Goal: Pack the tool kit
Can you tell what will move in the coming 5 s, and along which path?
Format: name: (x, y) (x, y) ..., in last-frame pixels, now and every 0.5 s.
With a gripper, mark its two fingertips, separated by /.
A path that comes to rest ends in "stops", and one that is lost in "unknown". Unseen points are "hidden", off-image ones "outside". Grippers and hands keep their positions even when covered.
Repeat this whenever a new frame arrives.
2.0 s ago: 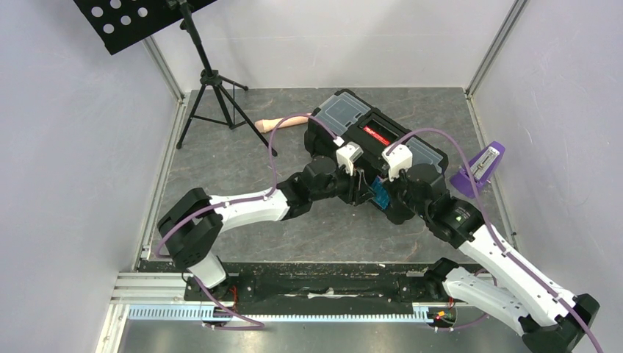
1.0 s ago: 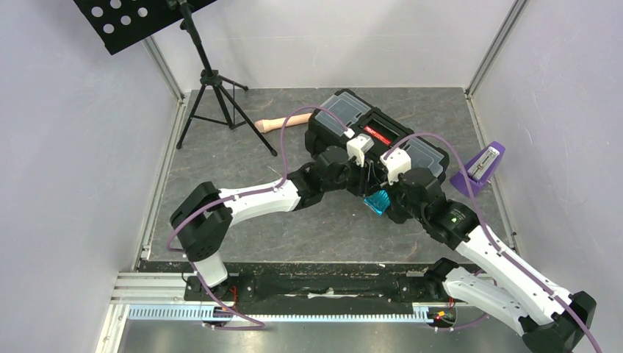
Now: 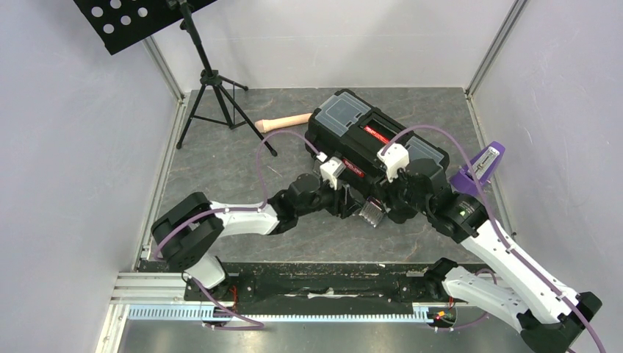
robot's left gripper: (351, 195)/(362, 203) (359, 202)/(367, 214) (370, 202)/(376, 215) (369, 206)/(371, 211) (368, 207)/(370, 210) (370, 210)/(372, 211) (371, 208)/(373, 209) (372, 204)/(374, 205) (371, 199)/(375, 200) (348, 168)/(353, 169) (348, 197)/(351, 201)
robot's right gripper: (377, 190)/(392, 178) (372, 198)/(393, 179) (373, 198)/(393, 178) (373, 198)/(393, 178) (370, 212)/(384, 191) (369, 220)/(376, 206) (367, 224)/(373, 212) (367, 225)/(372, 215) (372, 213)/(372, 213) (374, 210)/(374, 210) (378, 203)/(378, 203)

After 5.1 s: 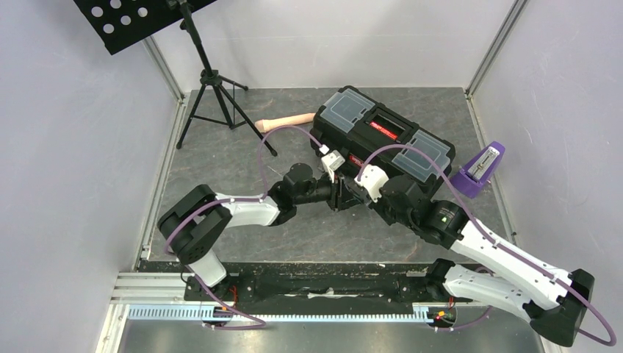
robot's left gripper: (360, 196)/(363, 200) (375, 190)/(378, 194) (381, 186)/(384, 190) (382, 187)/(385, 191) (379, 192)/(382, 195) (377, 191)/(381, 194) (368, 132)/(380, 141) (388, 117)/(399, 125) (400, 132)/(409, 138) stops
robot's right gripper: (378, 202)/(378, 202) (385, 192)/(385, 192) (399, 185)/(407, 180) (400, 180)/(401, 180) (398, 184)/(398, 184) (394, 185)/(396, 184) (379, 195)/(401, 178) (377, 206)/(382, 201) (384, 211)/(385, 211) (385, 212)/(385, 212) (377, 221)/(377, 221)

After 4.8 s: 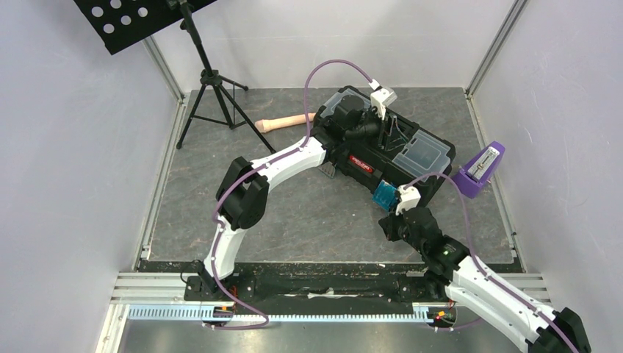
robot's left gripper: (399, 136)/(407, 143) (399, 136)/(407, 143) (401, 137)/(409, 144) (400, 141)/(407, 149) (405, 149)/(410, 157) (404, 147)/(411, 155) (372, 124)/(384, 129) (361, 169)/(371, 175) (371, 202)/(380, 209) (370, 197)/(381, 203) (373, 195)/(385, 202)
robot's right gripper: (379, 220)/(379, 220) (378, 207)/(378, 207) (382, 204)/(382, 204) (381, 200)/(381, 200) (404, 210)/(404, 210) (403, 207)/(410, 208) (385, 188)/(407, 186) (391, 160)/(420, 155) (417, 120)/(443, 121) (415, 122)/(435, 121) (414, 127)/(433, 126)

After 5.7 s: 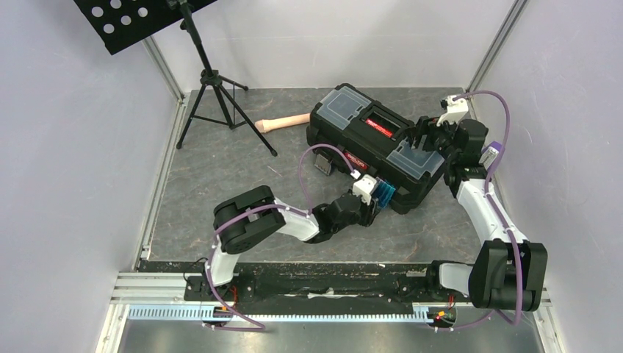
robot's left gripper: (371, 203)/(379, 208) (343, 199)/(356, 203) (361, 199)/(368, 196) (371, 197)/(376, 195) (384, 194)/(388, 193) (385, 194)/(389, 193) (385, 194)/(389, 193) (385, 194)/(389, 193) (384, 194)/(389, 193) (393, 189)/(397, 189) (380, 192)/(387, 191)
robot's right gripper: (406, 133)/(425, 130) (406, 132)/(425, 130) (404, 135)/(422, 134) (407, 135)/(421, 134) (388, 144)/(396, 142) (387, 140)/(404, 136) (376, 137)/(396, 125) (409, 122)/(431, 120) (405, 131)/(426, 124) (378, 140)/(395, 131) (378, 127)/(399, 121)

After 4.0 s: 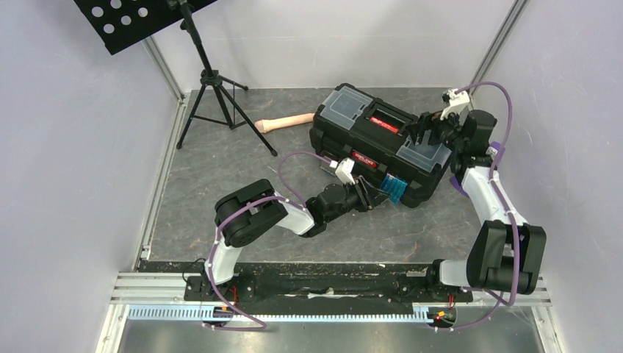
robot's left gripper: (384, 194)/(389, 193) (393, 189)/(397, 189) (377, 192)/(385, 191) (366, 178)/(376, 177) (358, 167)/(368, 165) (348, 158)/(358, 155) (325, 158)/(335, 155) (320, 173)/(329, 169) (320, 175)/(328, 171) (324, 175)/(329, 171) (328, 171)/(329, 171)
robot's right gripper: (405, 131)/(426, 125) (377, 140)/(395, 132) (380, 125)/(401, 120) (405, 116)/(426, 113) (407, 138)/(428, 133) (403, 154)/(427, 152) (385, 164)/(406, 164) (384, 159)/(405, 162) (389, 139)/(410, 142) (389, 143)/(403, 146) (389, 145)/(403, 147)

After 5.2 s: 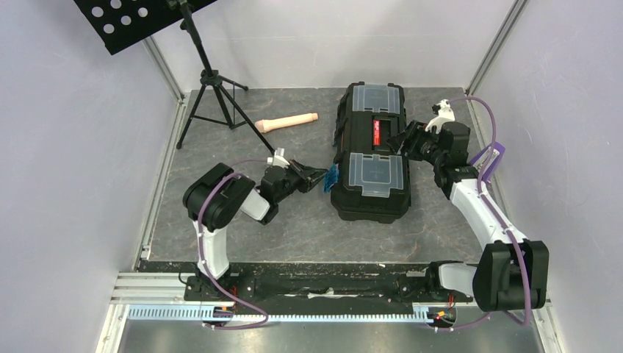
robot's left gripper: (328, 172)/(328, 172) (333, 200)/(334, 199) (312, 193)/(316, 187) (322, 184)/(325, 180) (326, 175)/(326, 175) (336, 169)/(336, 169) (321, 180)/(325, 177) (315, 185)/(317, 184) (320, 198)/(320, 198) (322, 196)/(322, 196) (333, 213)/(333, 213)
robot's right gripper: (388, 145)/(402, 147) (387, 144)/(400, 146) (386, 143)/(400, 145) (386, 143)/(400, 145) (385, 143)/(399, 145) (381, 139)/(395, 140) (374, 141)/(387, 140) stops

